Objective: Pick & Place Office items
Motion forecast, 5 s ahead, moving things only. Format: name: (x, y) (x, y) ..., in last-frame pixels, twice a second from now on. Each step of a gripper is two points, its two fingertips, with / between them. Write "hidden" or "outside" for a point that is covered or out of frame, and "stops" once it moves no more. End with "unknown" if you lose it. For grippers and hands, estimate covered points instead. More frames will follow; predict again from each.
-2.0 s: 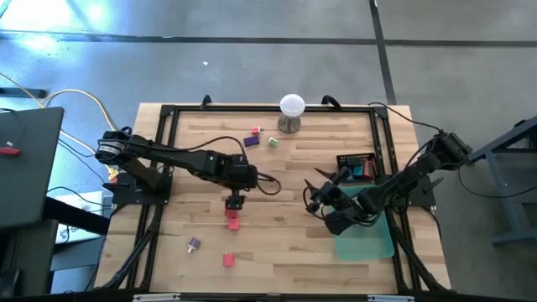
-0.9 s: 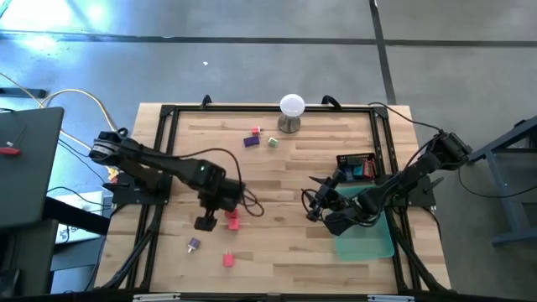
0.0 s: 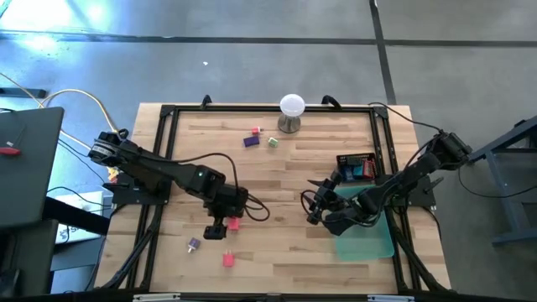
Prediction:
robot's left gripper: (230, 218)/(225, 237) (231, 218)/(227, 239) (226, 204)/(223, 226) (221, 201)/(218, 222) (225, 202)/(221, 222) (228, 208)/(225, 228) (231, 201)/(227, 220) (233, 205)/(230, 218) (232, 209)/(230, 215) (236, 206)/(235, 212) (254, 204)/(253, 211)

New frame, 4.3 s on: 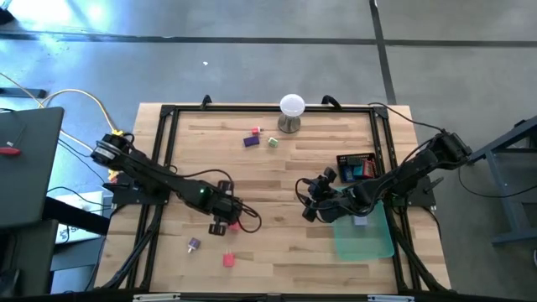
red rectangular block: hidden hidden hidden (267, 211) (271, 204) (274, 202) (276, 205) (280, 203) (287, 193) (294, 184) (313, 178)
robot's left gripper: (233, 207)/(232, 213) (246, 202)/(245, 209) (260, 205)/(260, 213) (266, 209)/(266, 217) (272, 196)/(273, 204) (273, 196)/(274, 204) (275, 202)/(275, 210) (277, 200)/(277, 208) (278, 201)/(278, 212) (278, 197)/(277, 212) (275, 195)/(275, 215)
robot's right gripper: (296, 192)/(302, 182) (295, 193)/(300, 182) (287, 203)/(290, 190) (281, 208)/(282, 193) (287, 213)/(289, 197) (284, 213)/(287, 191) (280, 216)/(280, 195) (280, 216)/(280, 203) (280, 212)/(280, 205) (294, 189)/(297, 183) (323, 180)/(327, 174)

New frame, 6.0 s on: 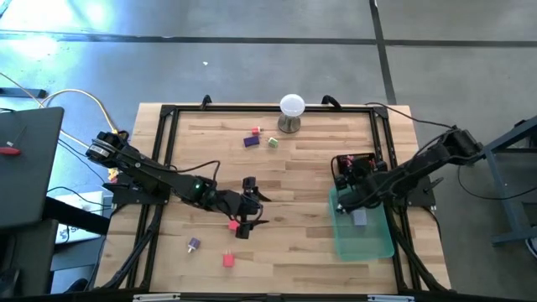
robot's left gripper: (272, 202)/(270, 221) (272, 202)/(270, 221) (270, 202)/(268, 221) (270, 200)/(268, 218) (269, 200)/(267, 218) (269, 200)/(267, 218) (269, 200)/(266, 218) (268, 200)/(266, 218) (269, 198)/(266, 216) (260, 176)/(261, 193) (248, 147)/(252, 161)
robot's right gripper: (350, 165)/(355, 163) (347, 167)/(357, 164) (348, 163)/(357, 160) (345, 168)/(350, 166) (325, 176)/(328, 173) (315, 194)/(316, 190) (317, 185)/(319, 181) (312, 194)/(321, 179) (308, 199)/(318, 178) stops

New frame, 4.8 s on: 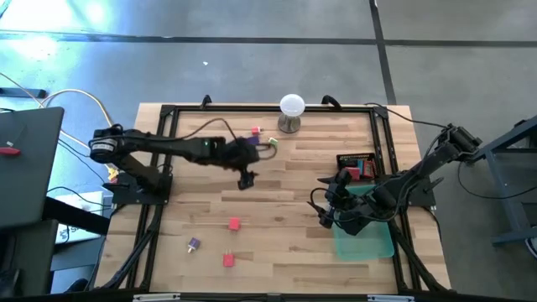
dark purple rectangular block: (251, 141) (251, 141) (251, 141) (252, 141) (253, 140) (254, 142) (254, 145) (252, 152) stops
robot's left gripper: (256, 159)/(259, 174) (241, 137)/(248, 147) (241, 134)/(249, 144) (248, 137)/(253, 148) (250, 140)/(254, 152) (250, 140)/(255, 152) (249, 150)/(253, 161) (250, 147)/(254, 161) (245, 139)/(251, 151) stops

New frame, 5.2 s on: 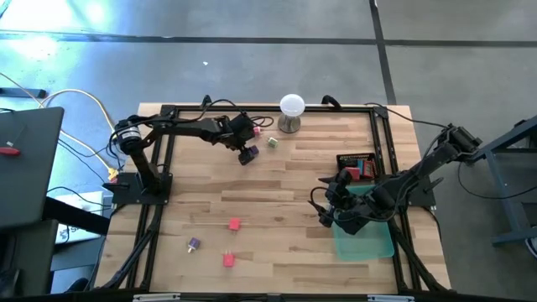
dark purple rectangular block: (251, 152) (251, 152) (251, 152) (251, 152) (251, 152) (253, 154) (257, 161) (274, 204) (278, 210) stops
robot's left gripper: (245, 142)/(251, 153) (246, 144)/(252, 155) (246, 145)/(252, 157) (246, 147)/(252, 159) (245, 149)/(251, 160) (247, 153)/(249, 159) (256, 159)/(257, 166) (275, 200)/(274, 209) (280, 207)/(278, 216) stops
robot's right gripper: (308, 200)/(318, 180) (308, 199)/(318, 180) (308, 200)/(318, 180) (308, 200)/(318, 180) (308, 200)/(318, 180) (307, 200)/(317, 181) (306, 202)/(316, 182) (298, 214)/(304, 192) (286, 220)/(290, 197) (283, 220)/(285, 197) (282, 220)/(285, 199)

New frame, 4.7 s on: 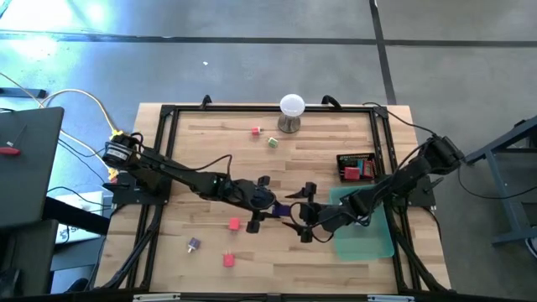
dark purple rectangular block: (281, 211) (281, 210) (281, 210) (281, 210) (284, 211) (305, 193) hidden hidden hidden hidden hidden
robot's right gripper: (282, 222)/(285, 199) (283, 219)/(284, 201) (281, 215)/(281, 205) (281, 215)/(281, 206) (284, 216)/(285, 207) (303, 196)/(307, 188) (343, 171)/(350, 167) (361, 167)/(369, 166) (362, 164)/(369, 163) (357, 165)/(365, 165) (356, 165)/(366, 164)

